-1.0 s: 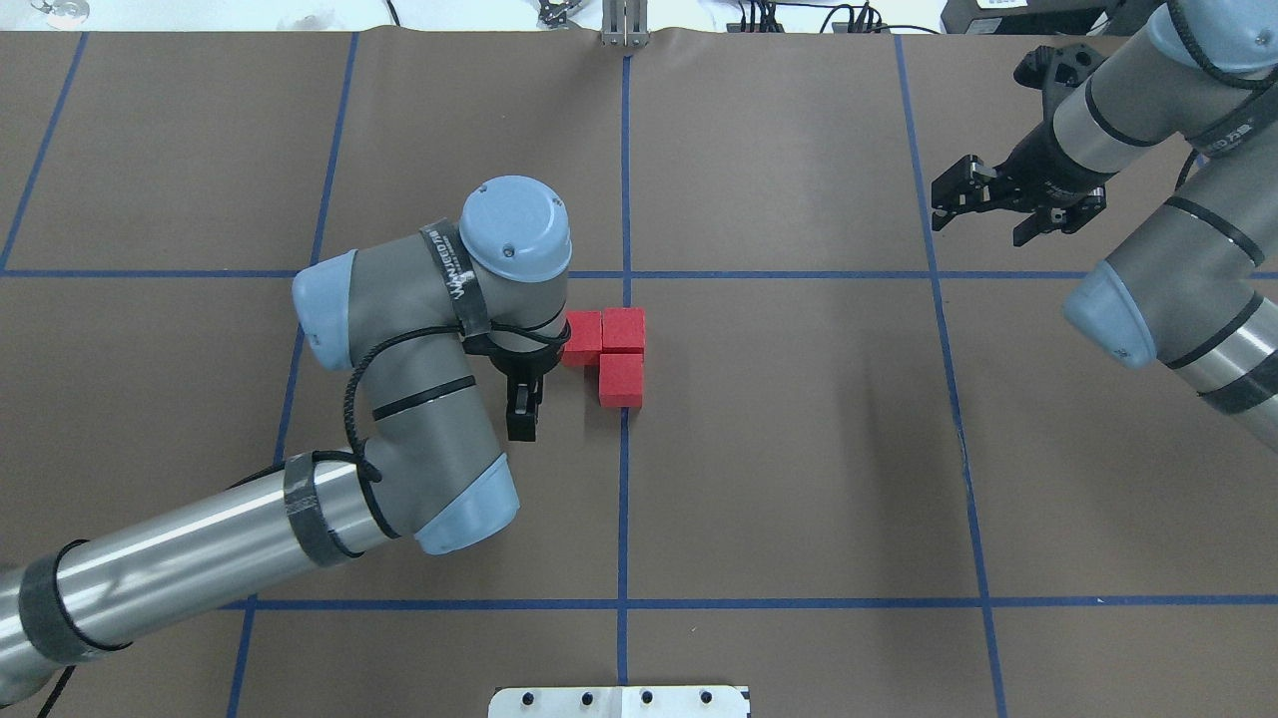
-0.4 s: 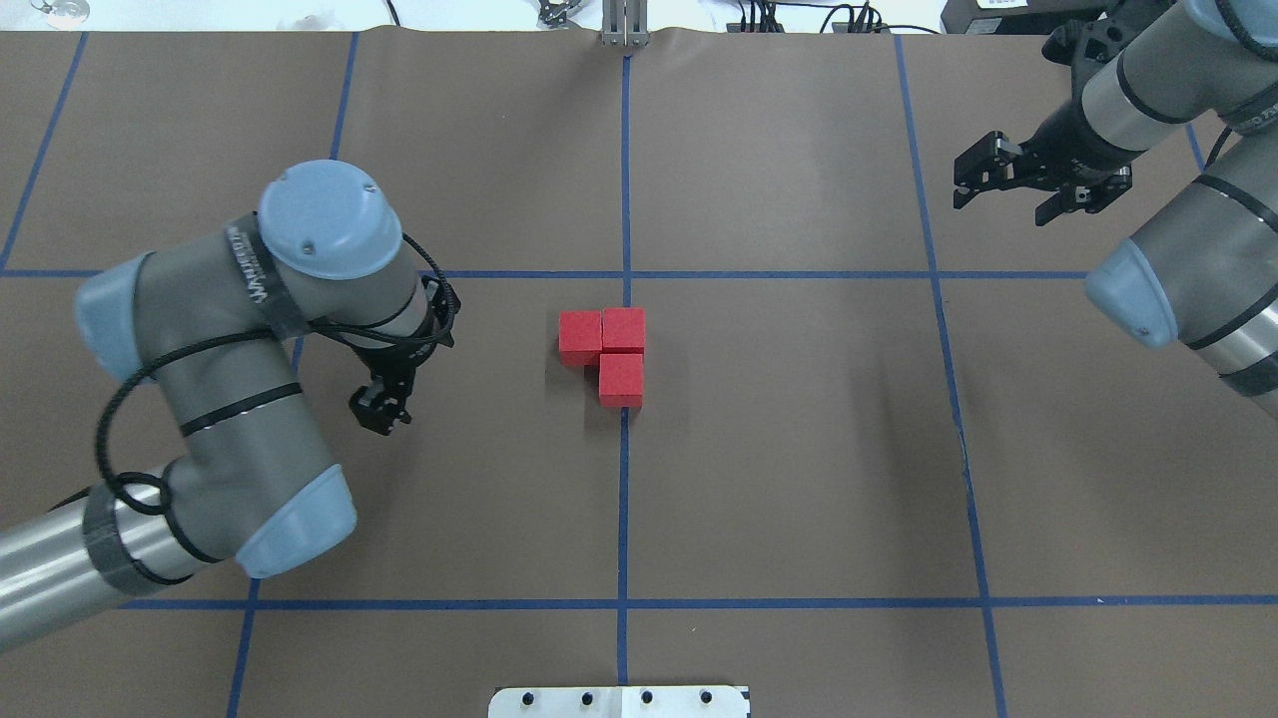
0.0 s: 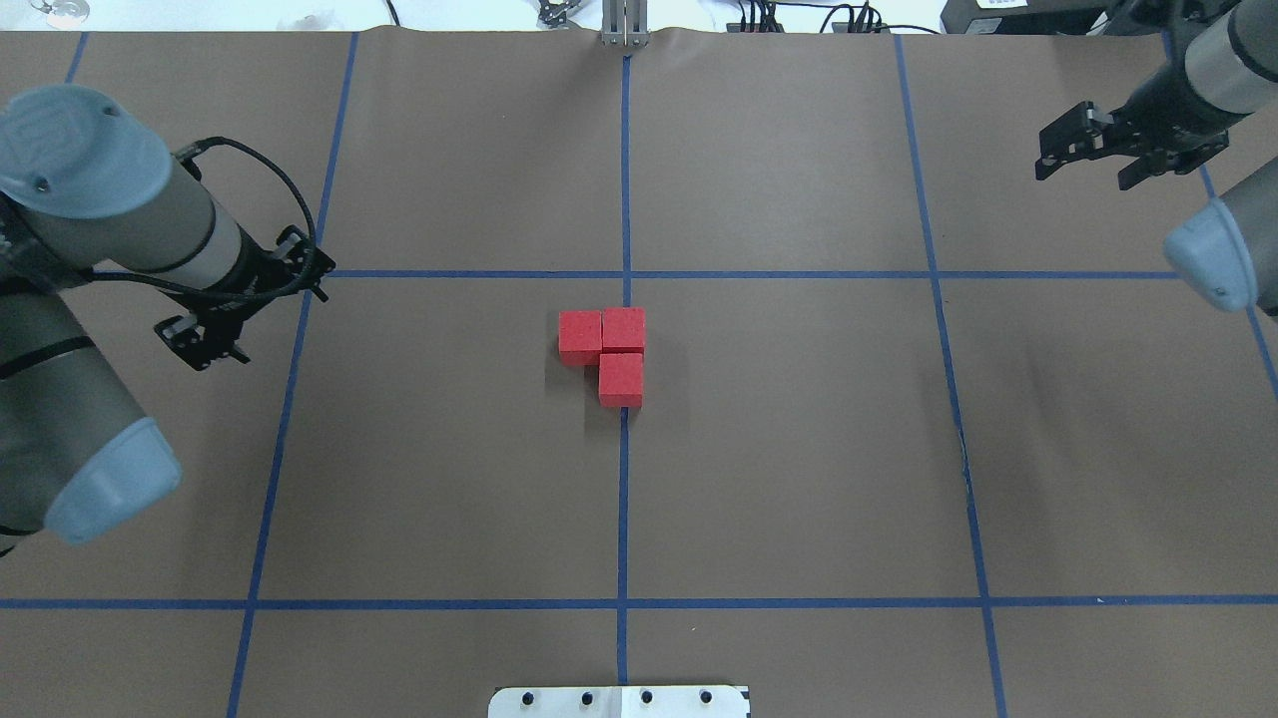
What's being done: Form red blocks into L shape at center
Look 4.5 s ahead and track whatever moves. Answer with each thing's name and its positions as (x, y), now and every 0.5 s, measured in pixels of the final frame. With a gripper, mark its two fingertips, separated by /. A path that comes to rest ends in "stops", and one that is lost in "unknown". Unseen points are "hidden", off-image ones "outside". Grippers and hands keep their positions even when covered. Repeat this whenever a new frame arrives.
robot's left gripper: (242, 351)/(314, 296) (14, 235)/(109, 213) outside outside outside outside outside outside stops
robot's right gripper: (1044, 174)/(1122, 182) (1209, 162)/outside outside outside outside outside outside outside outside outside

